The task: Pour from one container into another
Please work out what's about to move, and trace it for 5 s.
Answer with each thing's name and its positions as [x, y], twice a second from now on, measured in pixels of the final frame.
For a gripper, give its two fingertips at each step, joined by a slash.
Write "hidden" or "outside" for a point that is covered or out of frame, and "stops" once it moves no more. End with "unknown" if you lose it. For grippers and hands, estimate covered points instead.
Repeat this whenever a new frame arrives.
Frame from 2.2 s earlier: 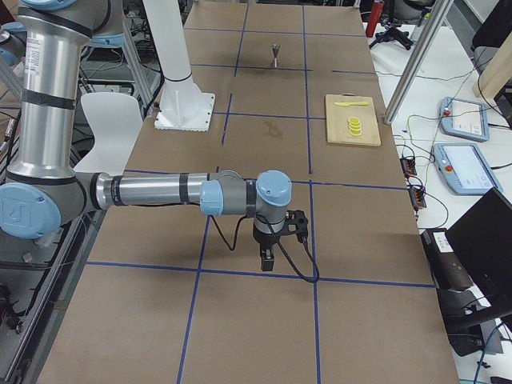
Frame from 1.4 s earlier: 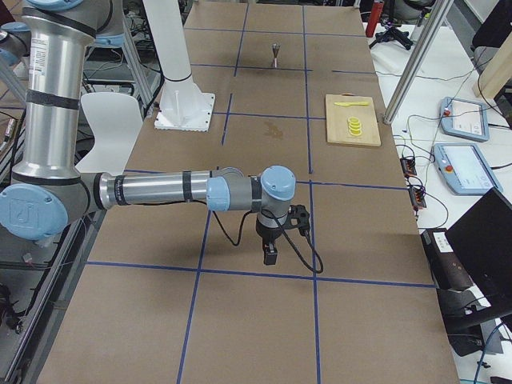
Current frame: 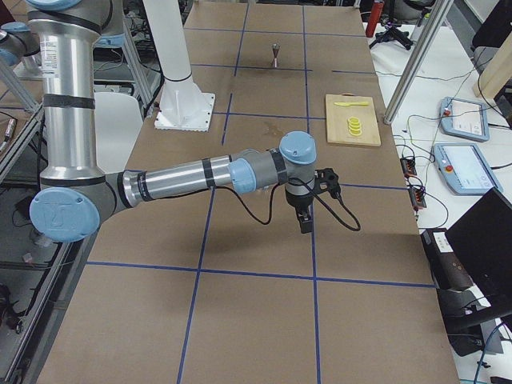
robot's left gripper: outside outside [301, 0]/[295, 6] [295, 14]/[292, 21] [287, 20]/[286, 28] [282, 32]/[282, 40] [279, 42]/[278, 50] [279, 48]/[278, 56] [278, 51]/[277, 59] stops

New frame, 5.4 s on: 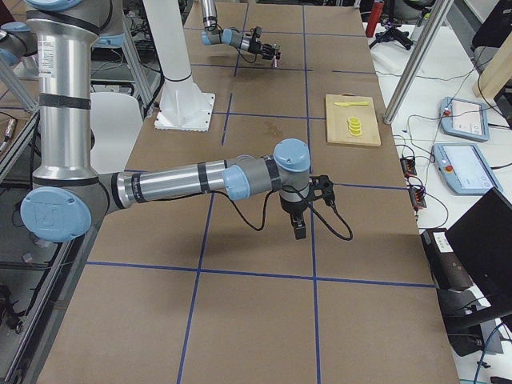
steel jigger: [275, 55] [275, 55] [275, 55] [273, 55] [272, 55] [274, 56] [284, 62] [286, 66] [283, 69] stops
robot's left gripper: [279, 57]/[279, 61] [279, 57]/[279, 60] [280, 57]/[279, 59] [280, 50]/[279, 52] [274, 61]/[272, 63] [279, 62]/[275, 64] [289, 68]/[284, 69] [289, 79]/[284, 80] [284, 81]/[280, 81] stops
robot's right gripper: [293, 212]/[299, 237] [293, 212]/[299, 237] [293, 212]/[299, 237] [293, 213]/[299, 237] [293, 212]/[299, 236] [297, 209]/[303, 233] [300, 206]/[306, 230] [301, 204]/[307, 229] [304, 192]/[306, 216] [288, 168]/[286, 191] [276, 153]/[271, 172]

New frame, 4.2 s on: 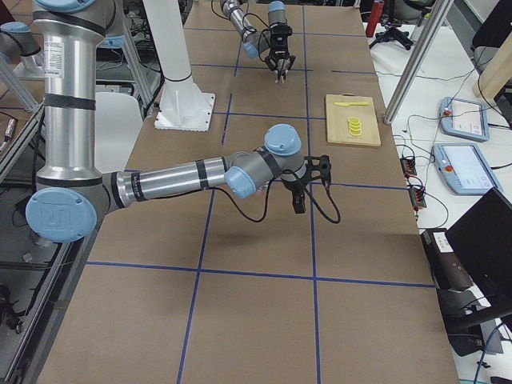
small clear glass cup: [263, 182] [263, 182] [263, 182] [263, 182] [263, 182] [263, 182] [263, 182] [263, 182] [264, 180] [265, 176] [268, 169]
robot's right gripper: [302, 186]/[303, 210] [282, 160]/[279, 182] [275, 152]/[269, 171] [274, 162]/[270, 179] [271, 164]/[268, 181] [272, 169]/[269, 185] [272, 176]/[269, 192] [271, 178]/[268, 192] [271, 179]/[268, 191] [272, 180]/[270, 189] [274, 169]/[273, 178]

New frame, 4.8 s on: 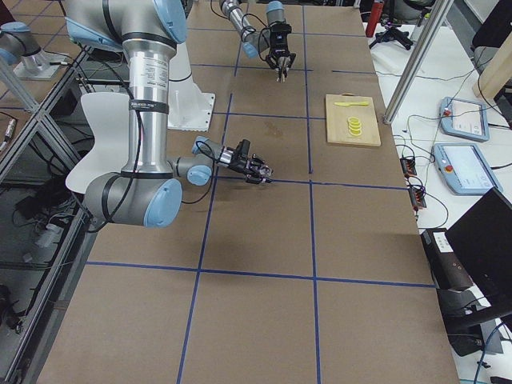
small clear glass cup: [266, 173] [273, 161] [281, 146] [288, 123] [289, 97] [290, 75] [290, 70] [288, 70] [287, 68] stops
robot's right gripper: [273, 173]/[272, 182] [279, 159]/[278, 167] [290, 148]/[291, 154] [294, 123]/[296, 129] [293, 93]/[296, 99] [294, 74]/[298, 78] [295, 70]/[298, 73] [293, 75]/[296, 77] [291, 73]/[295, 74] [290, 69]/[295, 70] [290, 69]/[294, 69]

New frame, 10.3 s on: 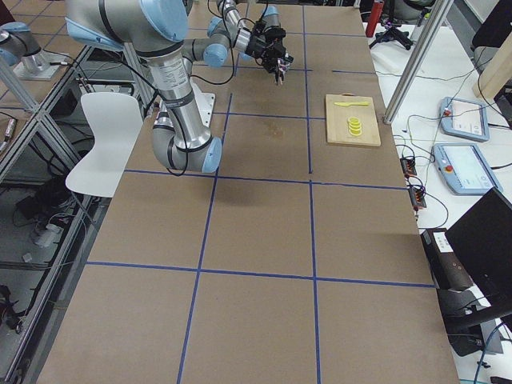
small clear glass cup: [284, 62] [284, 61] [285, 61] [286, 60] [285, 58] [285, 56] [286, 60] [290, 72] [293, 84] [288, 108] [283, 133]
robot's right gripper: [288, 68]/[293, 62] [289, 67]/[294, 61] [290, 66]/[295, 59] [290, 66]/[295, 58] [291, 65]/[295, 57] [291, 59]/[295, 53] [289, 50]/[293, 51] [297, 53]/[300, 55] [299, 83]/[301, 87] [299, 118]/[300, 125] [291, 139]/[292, 146]

